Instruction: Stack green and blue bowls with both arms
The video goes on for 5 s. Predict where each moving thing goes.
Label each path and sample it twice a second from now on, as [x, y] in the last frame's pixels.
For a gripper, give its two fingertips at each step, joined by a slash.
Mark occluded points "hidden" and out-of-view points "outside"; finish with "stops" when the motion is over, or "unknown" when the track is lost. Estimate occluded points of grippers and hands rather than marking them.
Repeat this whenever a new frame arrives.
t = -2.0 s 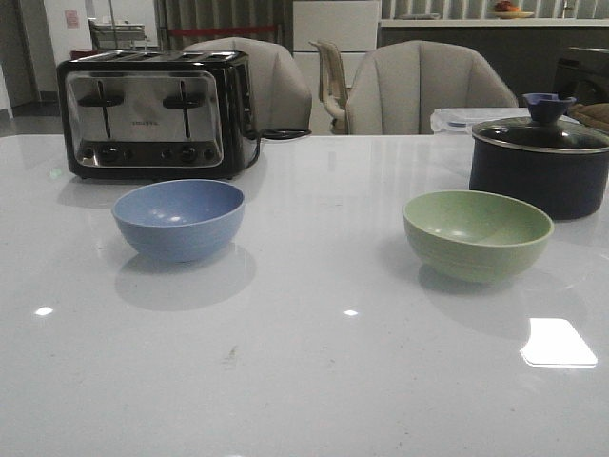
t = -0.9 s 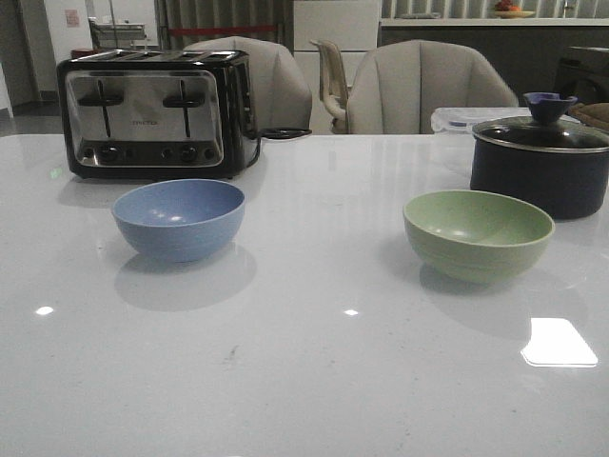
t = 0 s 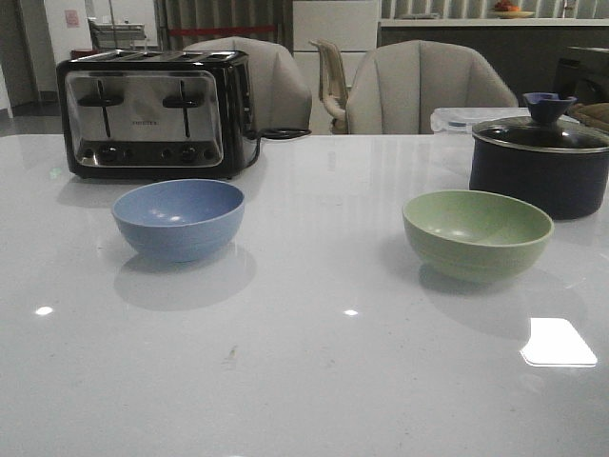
green bowl: [478, 235] [478, 235] [478, 235] [478, 235] [478, 235] [480, 234] [462, 224] [355, 180] [332, 241] stops
robot's right gripper: outside outside outside outside [560, 200]/outside [512, 243]/[563, 249] [519, 244]/[538, 247] [388, 187]/[404, 187] [365, 240]/[387, 239] [360, 173]/[396, 172] [446, 117]/[489, 113]

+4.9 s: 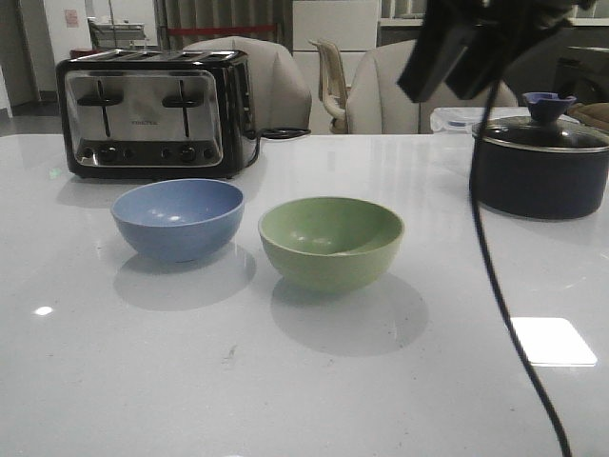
blue bowl: [178, 220] [178, 220] [178, 220] [178, 220] [178, 220] [178, 220] [188, 170] [300, 135] [329, 193] [330, 212] [330, 212]
robot's left gripper: outside outside outside outside/[48, 186] [107, 205]/[155, 203] [126, 234]/[151, 233] [134, 161]/[145, 161] [239, 120]/[251, 119] [288, 194]/[307, 195] [265, 146]/[313, 146] [217, 28]/[265, 25]
robot's right gripper: [403, 107]/[444, 104] outside outside stops

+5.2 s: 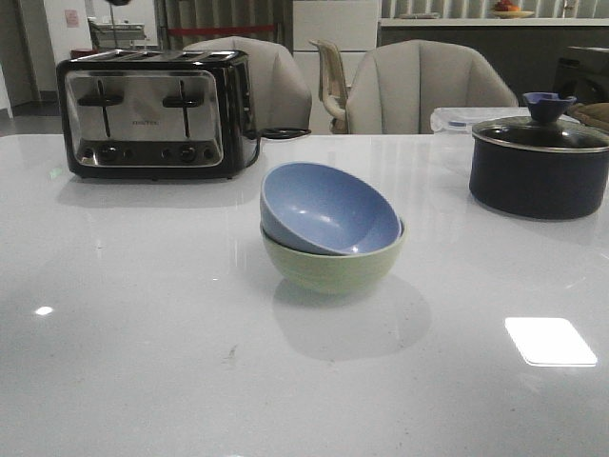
robot's left gripper: [142, 17]/[190, 15] outside outside outside outside outside outside stops

